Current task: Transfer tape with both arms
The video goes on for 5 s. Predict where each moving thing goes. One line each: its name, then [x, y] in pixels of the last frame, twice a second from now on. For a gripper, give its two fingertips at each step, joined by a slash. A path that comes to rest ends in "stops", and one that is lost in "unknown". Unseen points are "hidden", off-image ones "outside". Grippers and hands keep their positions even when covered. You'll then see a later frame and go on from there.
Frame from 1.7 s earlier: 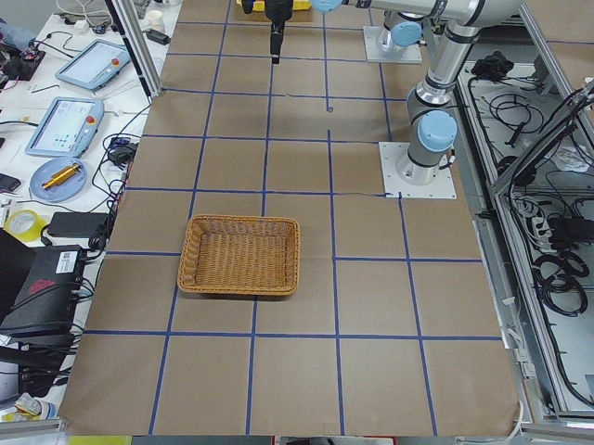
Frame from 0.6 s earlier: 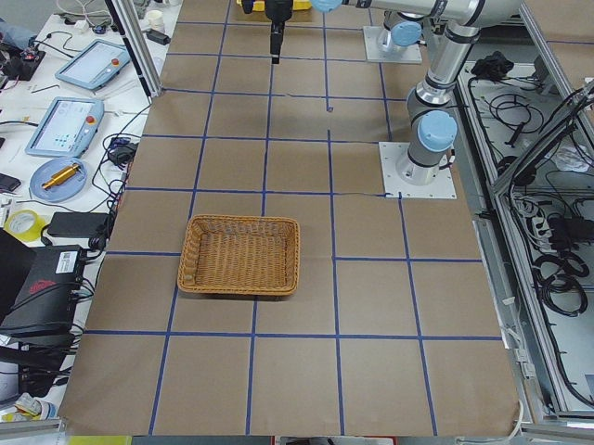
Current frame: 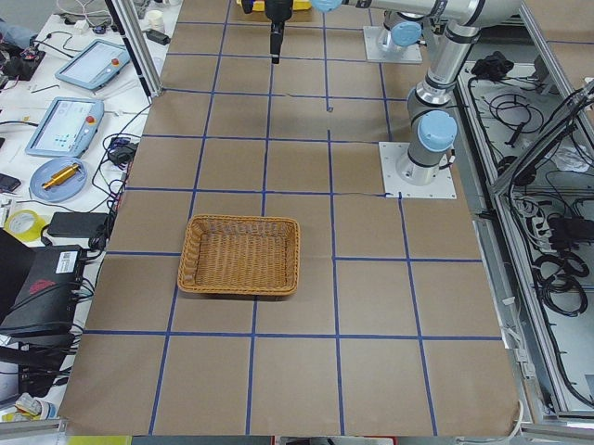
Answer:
robot's right gripper: outside outside outside outside outside outside outside outside outside outside [272, 9]/[273, 6]

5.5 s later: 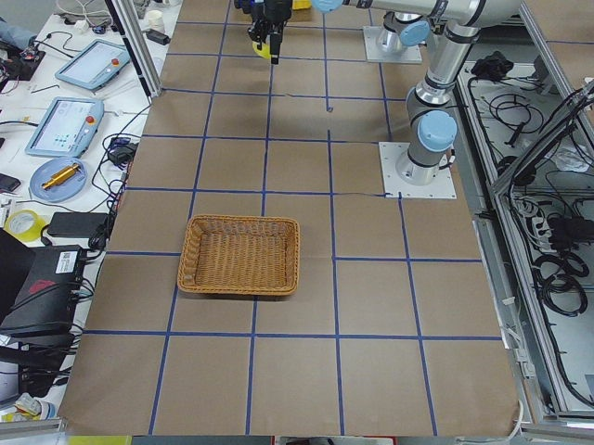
yellow tape roll: [265, 48] [269, 65] [272, 83] [273, 88] [273, 91] [273, 91] [273, 91] [273, 91] [273, 91] [273, 91] [262, 94]
robot's left gripper: [275, 65]/[277, 47] [275, 65]/[277, 47] [275, 66]/[277, 48] [275, 66]/[277, 48] [274, 67]/[276, 49] [264, 65]/[267, 46] [257, 77]/[259, 59] [260, 93]/[262, 76] [268, 102]/[269, 86] [272, 104]/[274, 93] [266, 101]/[267, 98]
robot's right gripper: [260, 53]/[263, 51] [260, 81]/[264, 79] [263, 90]/[267, 88] [264, 91]/[272, 87] [255, 50]/[269, 45] [268, 8]/outside outside outside outside outside outside

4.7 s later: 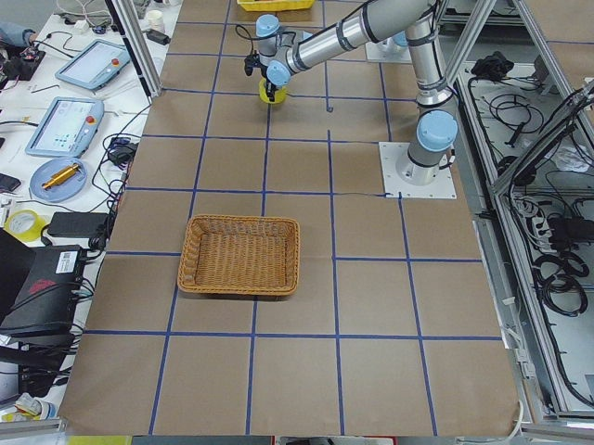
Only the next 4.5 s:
yellow tape roll: [273, 91] [256, 96] [234, 114] [231, 160] [235, 210] [237, 245] stops
robot's left gripper: [272, 103]/[273, 97] [258, 104]/[258, 100] [231, 127]/[232, 123] [221, 185]/[223, 179] [228, 245]/[231, 239] [229, 263]/[232, 257] [217, 258]/[225, 243] [208, 184]/[220, 162] [233, 101]/[240, 83] [267, 72]/[271, 55]

